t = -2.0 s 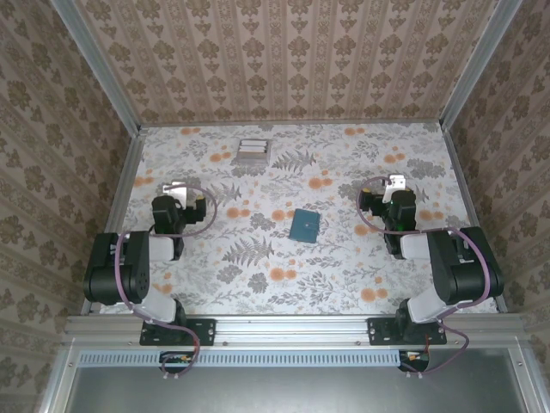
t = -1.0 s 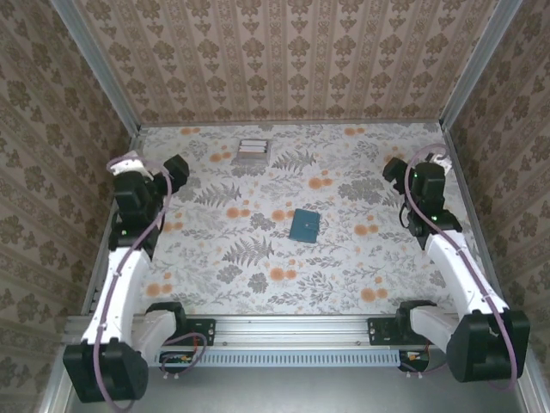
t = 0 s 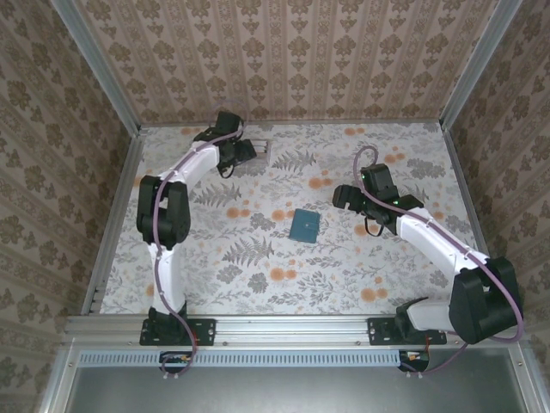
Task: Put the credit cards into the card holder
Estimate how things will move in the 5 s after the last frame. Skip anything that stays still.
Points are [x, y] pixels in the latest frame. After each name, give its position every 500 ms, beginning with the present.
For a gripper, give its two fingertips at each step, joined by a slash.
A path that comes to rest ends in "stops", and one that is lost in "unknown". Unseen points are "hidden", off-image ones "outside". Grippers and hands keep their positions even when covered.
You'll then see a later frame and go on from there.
clear plastic card stand: [253, 151] [253, 151] [255, 152] [260, 156] [276, 175] [283, 186] stops
teal card holder: [304, 225] [304, 225] [304, 225] [304, 225] [304, 225] [304, 225] [304, 225] [304, 225] hidden [288, 231] [277, 241]
gold credit card with black stripe: [253, 151] [253, 151] [255, 152] [260, 153] [277, 173] [284, 183] stops
robot's left gripper: [229, 165]/[248, 155] [239, 166]/[248, 159] [237, 165]/[247, 157] [244, 161]/[247, 159] [256, 172]/[256, 172] [265, 181]/[271, 178] [233, 165]/[248, 158] [215, 219]/[230, 214] [240, 231]/[253, 227] [256, 229]/[268, 223] [260, 238]/[271, 231]
robot's right gripper: [339, 196]/[367, 203] [340, 198]/[368, 204] [340, 198]/[368, 204] [341, 197]/[369, 203] [341, 195]/[370, 202] [326, 231]/[353, 237] [292, 228]/[322, 230] [298, 231]/[326, 230] [306, 229]/[318, 227] [288, 243]/[299, 241] [269, 254]/[290, 250]

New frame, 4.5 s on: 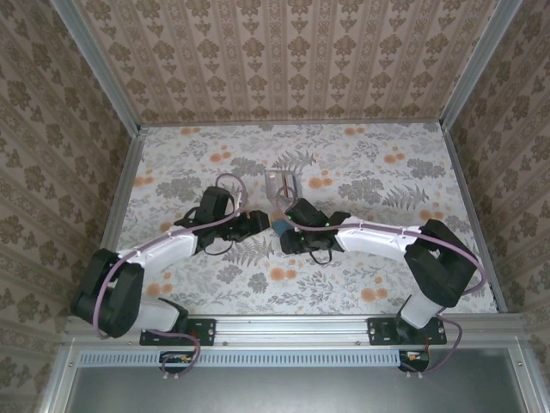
teal card holder: [288, 231] [276, 242] [276, 244] [276, 244] [276, 241] [275, 245] [277, 249] [279, 253] stops
robot's left gripper: [258, 230]/[270, 224] [260, 238]/[271, 231] [256, 248]/[266, 242] [265, 245]/[266, 244] [267, 239]/[267, 239] [268, 242]/[268, 242] [263, 255]/[273, 250] [264, 253]/[278, 246] [265, 253]/[280, 247] [268, 255]/[282, 248] [269, 249]/[277, 244]
robot's right gripper: [286, 244]/[297, 243] [270, 253]/[292, 249] [279, 248]/[298, 246] [280, 249]/[288, 249] [273, 242]/[287, 240] [281, 239]/[285, 239] [300, 243]/[300, 243] [288, 239]/[288, 239] [282, 240]/[282, 240] [281, 238]/[281, 238] [284, 235]/[285, 235]

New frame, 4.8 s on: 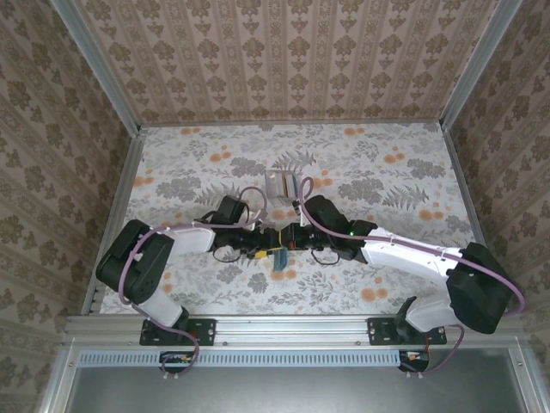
robot's left gripper: [271, 252]/[283, 246] [267, 251]/[274, 247] [268, 250]/[273, 246] [270, 248]/[275, 245] [262, 244]/[267, 239] [263, 242]/[264, 241] [263, 242]/[264, 241] [264, 243]/[264, 242] [264, 243]/[264, 243] [261, 248]/[265, 244] [260, 250]/[264, 245]
robot's right gripper: [281, 237]/[281, 237] [297, 234]/[297, 234] [308, 238]/[325, 238] [275, 254]/[292, 251] [271, 257]/[281, 255] [270, 254]/[282, 253] [266, 254]/[281, 253] [264, 255]/[280, 254] [265, 256]/[276, 255] [268, 257]/[278, 256] [273, 254]/[279, 254]

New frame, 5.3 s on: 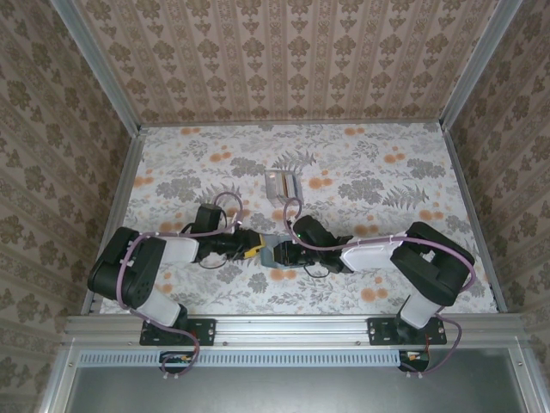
clear plastic card stand: [284, 188] [284, 188] [284, 188] [284, 188] [285, 187] [286, 187] [286, 185] [287, 185] [301, 182] stops
gold credit card with black stripe: [284, 184] [284, 184] [284, 184] hidden hidden hidden hidden hidden hidden hidden [287, 250]
robot's left gripper: [260, 249]/[264, 244] [259, 249]/[260, 248] [257, 250]/[260, 247] [257, 247]/[260, 244] [257, 248]/[261, 245] [259, 248]/[262, 245] [262, 252]/[265, 250] [263, 253]/[266, 250] [261, 250]/[267, 245] [253, 253]/[259, 250] [250, 255]/[252, 254]
robot's right gripper: [274, 254]/[278, 254] [287, 249]/[300, 250] [283, 225]/[299, 224] [273, 184]/[295, 181] [275, 187]/[296, 180] [286, 184]/[304, 178] [294, 180]/[301, 177] [296, 179]/[296, 179] [301, 180]/[301, 179] [297, 237]/[297, 237] [292, 248]/[293, 248]

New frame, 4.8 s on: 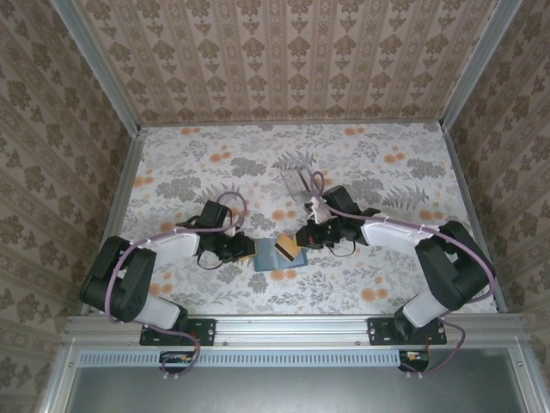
teal card holder: [279, 253] [279, 253] [279, 253] [279, 253] [281, 252] [282, 253] [284, 254] [286, 260] stops
gold credit card with black stripe: [287, 248] [286, 253] [286, 254] [279, 253] [280, 252] [281, 250] [278, 250] [278, 257] stops
robot's left gripper: [251, 254]/[255, 252] [249, 256]/[249, 256] [250, 256]/[250, 256] [251, 255]/[251, 255] [252, 255]/[253, 255] [255, 254]/[255, 254] [258, 254]/[258, 254] [258, 254]/[258, 254] [254, 260]/[257, 259] [260, 264]/[264, 262] [266, 261]/[266, 261]
robot's right gripper: [294, 243]/[294, 244] [294, 248]/[294, 248] [296, 249]/[296, 249] [290, 251]/[290, 252] [291, 248]/[291, 249] [290, 252]/[290, 252] [287, 251]/[287, 251] [284, 258]/[291, 260] stops

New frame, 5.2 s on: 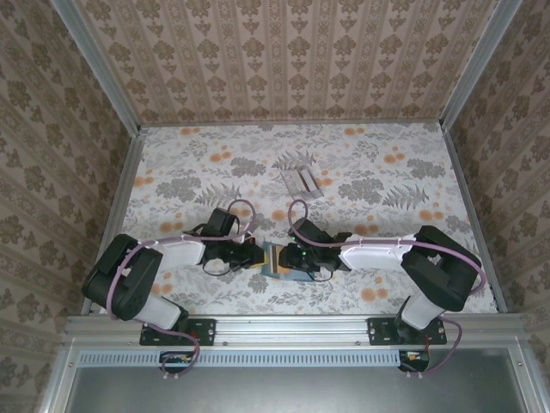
teal card holder: [288, 262] [287, 262] [285, 261] [280, 260] stops
gold credit card with black stripe: [280, 259] [278, 259] [274, 259] [270, 257] [265, 258] stops
robot's left gripper: [266, 261]/[266, 261] [265, 262]/[265, 262] [263, 263]/[265, 262] [258, 260]/[264, 257] [258, 261]/[264, 257] [250, 259]/[261, 252] [246, 261]/[255, 256] [247, 262]/[255, 257] [253, 261]/[255, 260] stops
robot's right gripper: [282, 261]/[292, 263] [279, 262]/[286, 264] [276, 262]/[284, 264] [275, 259]/[279, 260] [268, 261]/[273, 263] [279, 258]/[289, 261] [284, 263]/[296, 266] stops

